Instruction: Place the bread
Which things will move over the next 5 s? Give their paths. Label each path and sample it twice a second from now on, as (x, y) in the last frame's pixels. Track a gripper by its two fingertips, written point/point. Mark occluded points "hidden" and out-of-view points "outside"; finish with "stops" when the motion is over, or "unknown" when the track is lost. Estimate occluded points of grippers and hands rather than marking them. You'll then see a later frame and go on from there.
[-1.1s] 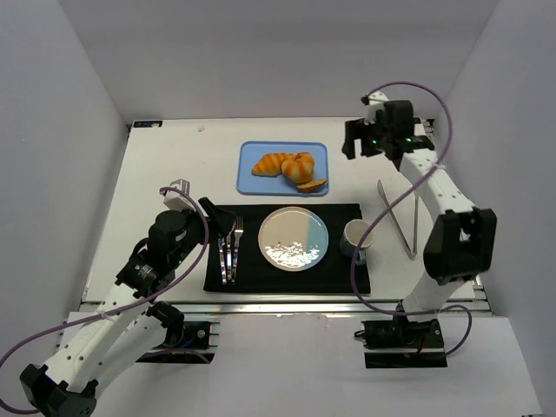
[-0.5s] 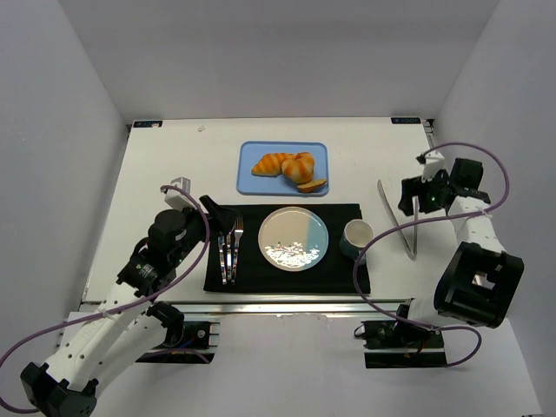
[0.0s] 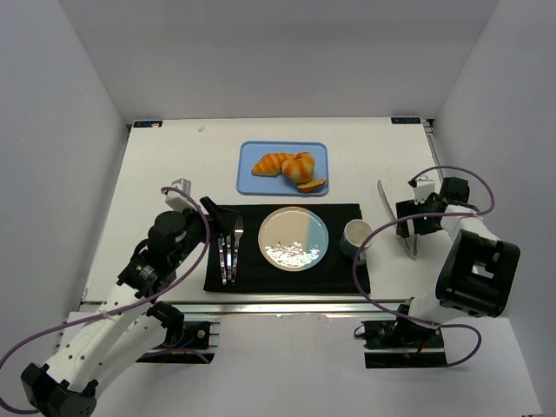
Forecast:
metal tongs: (405, 218) (400, 216) (396, 188) (326, 140) (279, 154) (278, 166) (288, 172) (289, 174) (286, 170) (281, 170) (308, 223)
striped croissant: (271, 164) (271, 164) (271, 164) (271, 164) (271, 164) (271, 164) (271, 164) (271, 164) (267, 164) (253, 167) (277, 219)
robot's left gripper: (221, 216)/(237, 212) (221, 216)/(237, 212) (221, 216)/(237, 213) (219, 218)/(236, 214) (212, 221)/(228, 216) (210, 221)/(226, 216) (210, 221)/(226, 217) (209, 221)/(225, 216) (208, 221)/(224, 216) (205, 223)/(222, 217) (203, 223)/(219, 217)
robot's right gripper: (398, 232)/(423, 226) (395, 228)/(414, 224) (400, 212)/(402, 211) (328, 144)/(335, 137) (285, 163)/(291, 153) (290, 174)/(295, 160) (296, 175)/(299, 160) (300, 178)/(303, 165) (297, 173)/(299, 167) (290, 170)/(292, 164) (329, 226)/(330, 219)

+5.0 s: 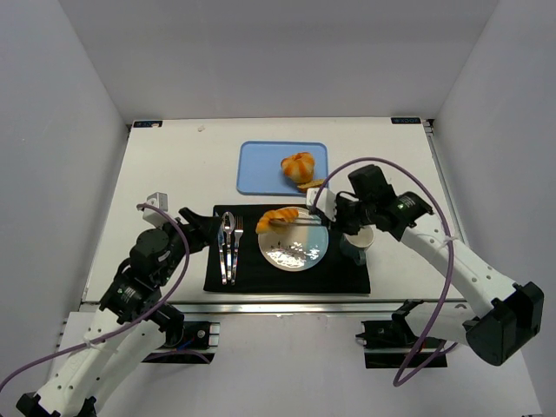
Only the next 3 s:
metal tongs: (308, 222) (308, 231) (330, 210) (365, 188) (387, 206) (396, 214) (396, 214)
striped croissant: (276, 219) (283, 232) stops
robot's right gripper: (329, 226)/(330, 219) (333, 241)/(335, 223) (331, 229)/(334, 217) (399, 195)/(402, 194) (390, 228)/(406, 228) (399, 187)/(426, 182) (317, 173)/(334, 152)

